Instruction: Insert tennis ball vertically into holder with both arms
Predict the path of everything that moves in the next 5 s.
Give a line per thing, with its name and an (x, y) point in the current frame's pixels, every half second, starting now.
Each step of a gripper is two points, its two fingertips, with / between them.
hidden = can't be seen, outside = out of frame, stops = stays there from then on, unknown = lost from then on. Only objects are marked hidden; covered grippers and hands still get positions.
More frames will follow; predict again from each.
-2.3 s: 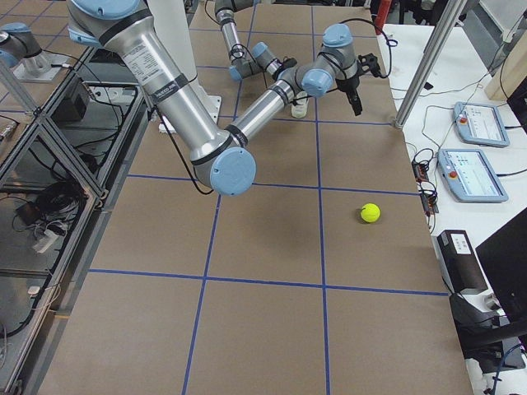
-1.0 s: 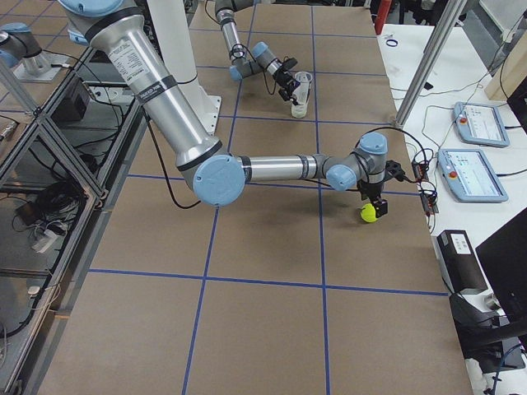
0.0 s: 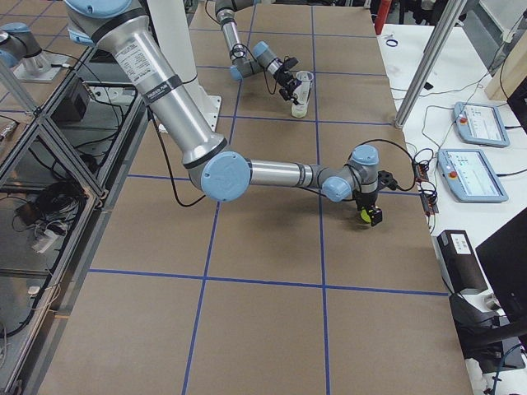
yellow tennis ball: (370, 214) (379, 191) (381, 162) (362, 118) (343, 74) (330, 64) (318, 66) (306, 67) (303, 76) (302, 86) (301, 96)
robot's right gripper: (361, 210)/(374, 225) (369, 204)/(379, 215) (379, 154)/(387, 166) (360, 98)/(364, 112) (339, 71)/(341, 84) (326, 61)/(329, 74) (314, 60)/(317, 72) (302, 65)/(304, 77) (298, 67)/(301, 78) (298, 63)/(301, 79) (300, 61)/(303, 77)

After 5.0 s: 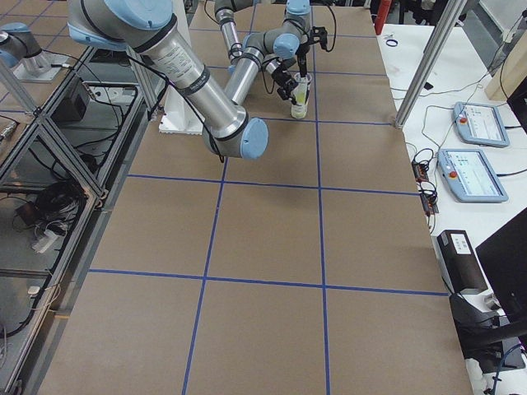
robot's left gripper: (307, 95)/(296, 104) (306, 91)/(294, 100) (303, 86)/(291, 95) (289, 83)/(278, 90) (281, 64)/(269, 72) (297, 43)/(289, 52) (318, 20)/(314, 30) (321, 5)/(319, 13) outside/(314, 6) outside/(303, 3) outside
robot's right gripper: (301, 60)/(303, 77) (309, 58)/(311, 75) (318, 58)/(319, 76) (325, 65)/(326, 84) (335, 98)/(339, 118) (340, 151)/(349, 172) (347, 212)/(360, 238) (344, 236)/(359, 262) (312, 257)/(320, 286) (300, 241)/(304, 270) (296, 241)/(300, 270)

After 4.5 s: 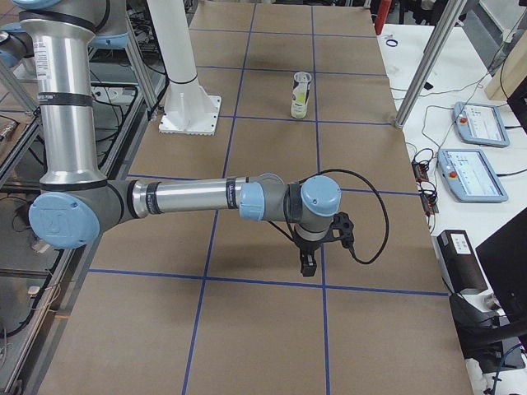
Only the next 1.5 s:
robot's right gripper: (301, 242)/(305, 271) (296, 240)/(300, 269) (290, 245)/(293, 274) (288, 247)/(290, 276)

